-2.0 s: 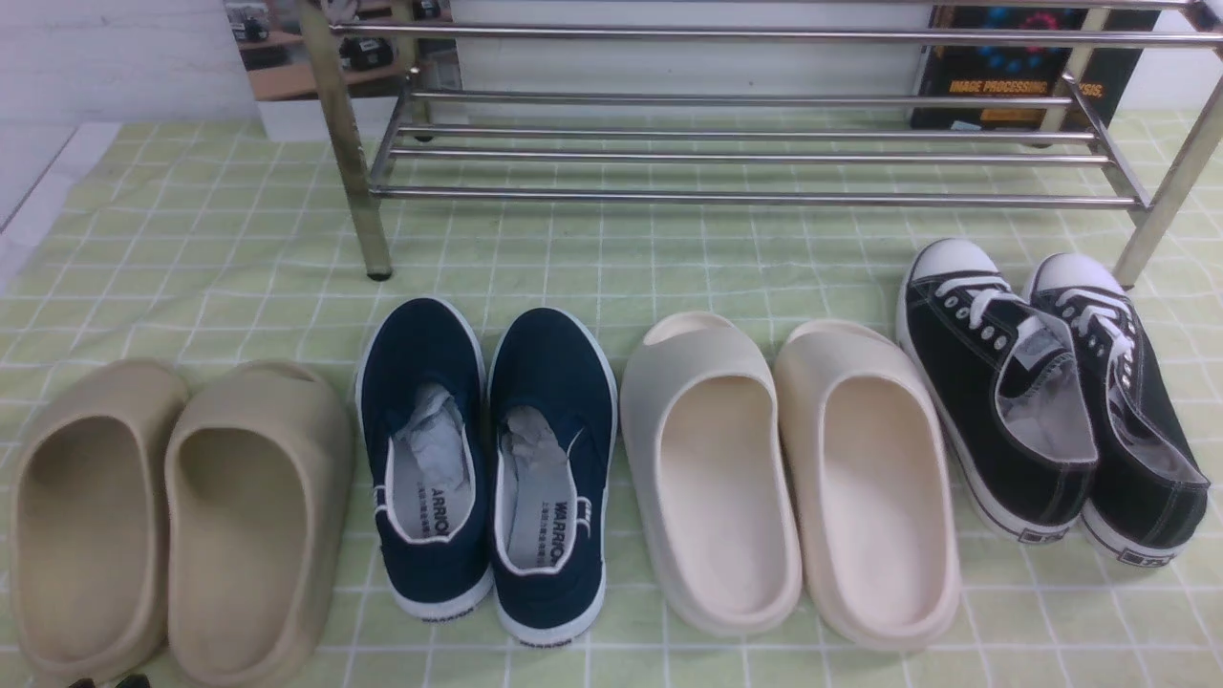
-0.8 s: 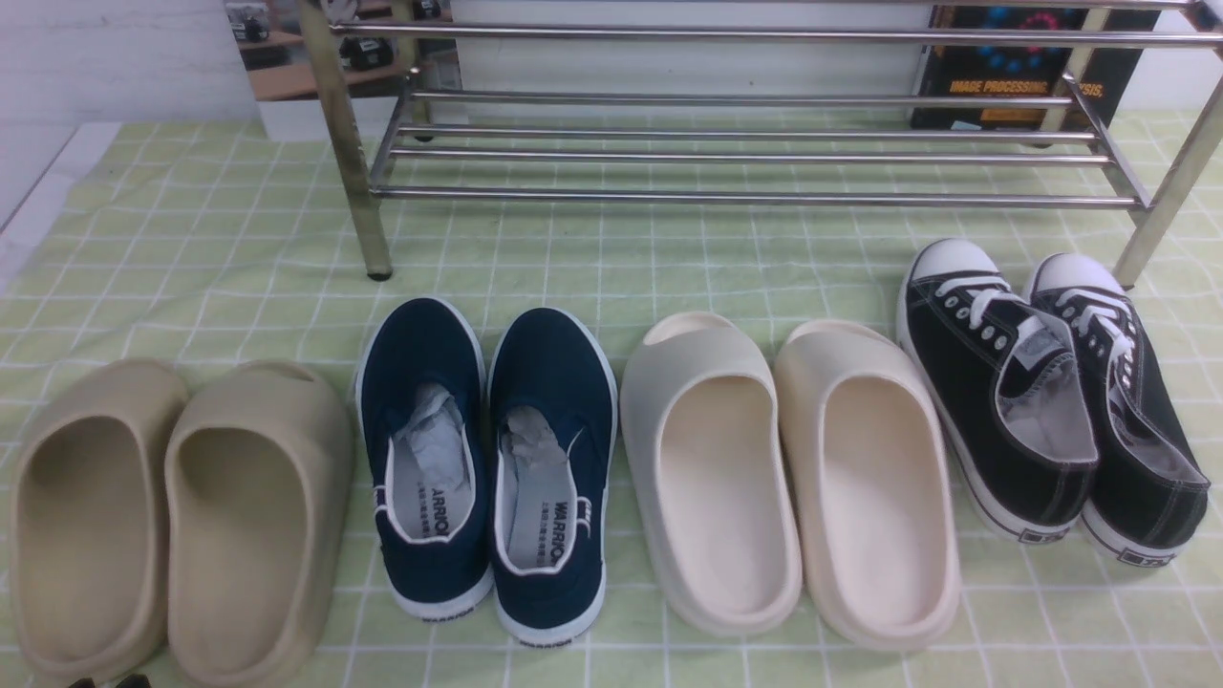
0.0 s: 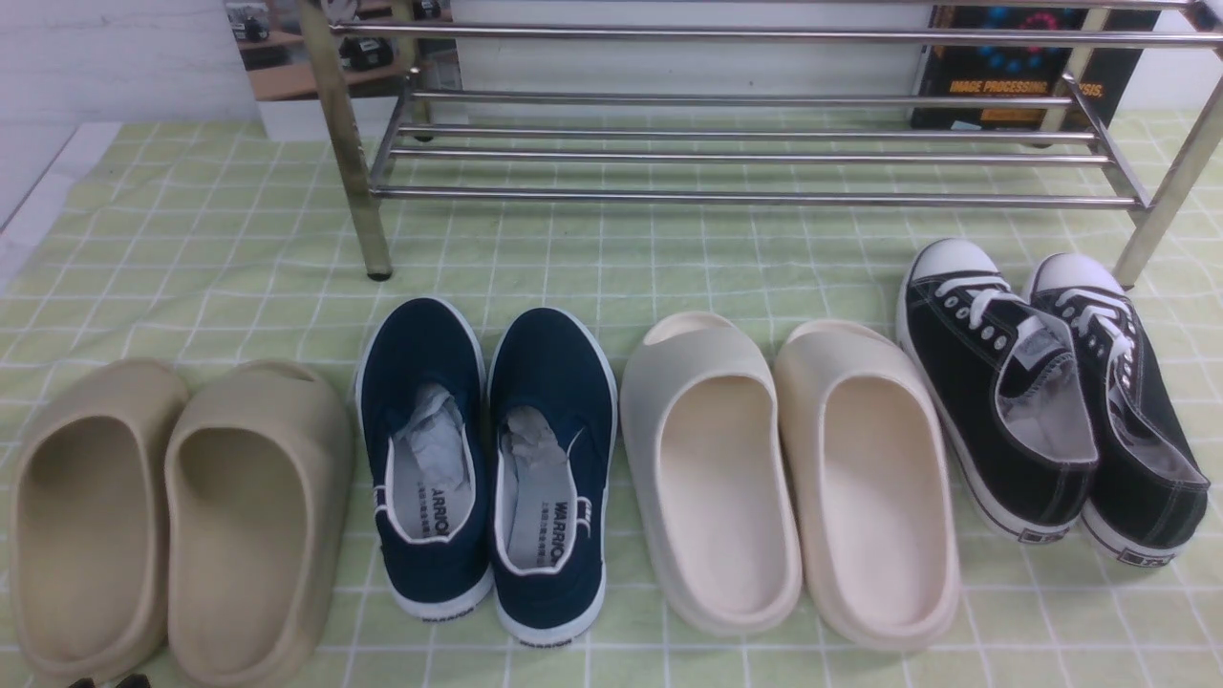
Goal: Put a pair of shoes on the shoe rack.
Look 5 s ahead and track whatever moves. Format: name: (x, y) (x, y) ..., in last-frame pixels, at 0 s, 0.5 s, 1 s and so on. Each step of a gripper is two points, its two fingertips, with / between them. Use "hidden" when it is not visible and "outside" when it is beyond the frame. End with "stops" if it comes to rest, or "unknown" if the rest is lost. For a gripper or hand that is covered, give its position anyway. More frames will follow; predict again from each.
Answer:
black lace-up sneaker: (997, 388) (997, 388) (997, 388) (997, 388) (997, 388) (1034, 292) (955, 186) (917, 147) (906, 153) stops
robot's right gripper: outside outside outside (963, 418)/(1025, 397) (967, 450)/(984, 444) (1011, 338)/(1013, 338) (903, 185)/(905, 184) (873, 158)/(919, 145) (1119, 82)/outside (1064, 386)/(1154, 387) (1121, 405)/(1141, 403)

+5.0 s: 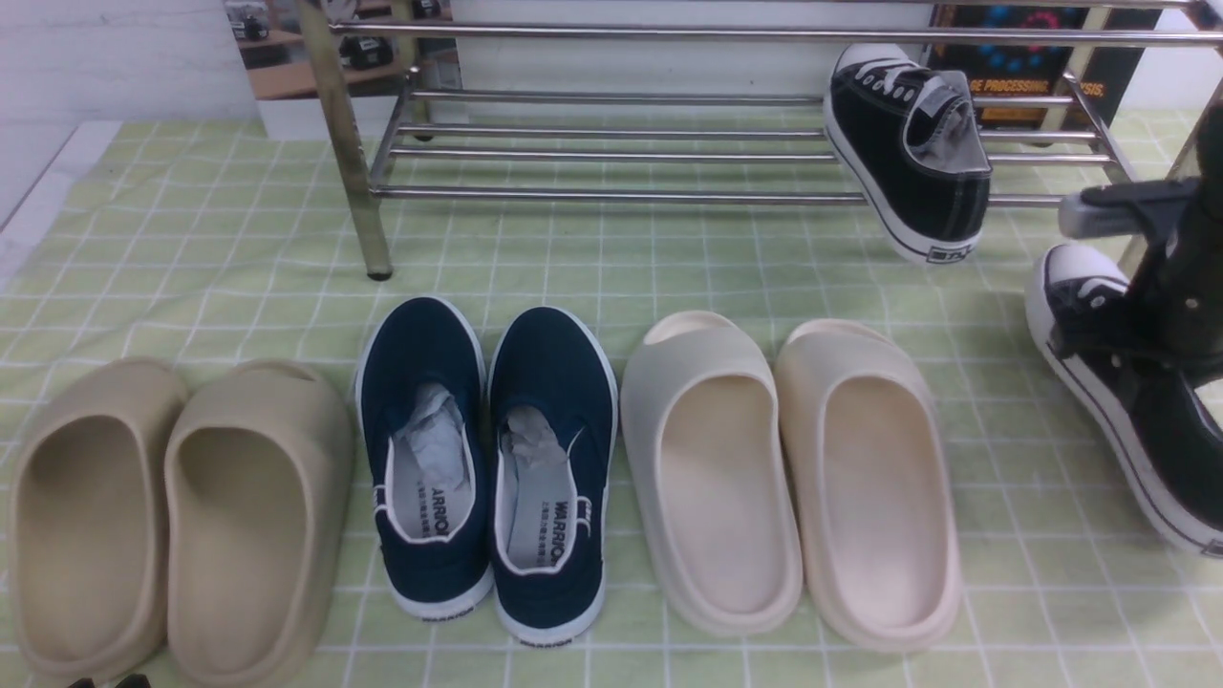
black lace-up sneaker: (1139, 399) (1100, 312) (1061, 225) (1030, 155) stops
robot's right gripper: (1121, 405)/(1141, 403) (1065, 207)/(1083, 205) (1003, 158)/(1019, 157) (1004, 129)/(1081, 123) outside outside outside outside outside outside outside

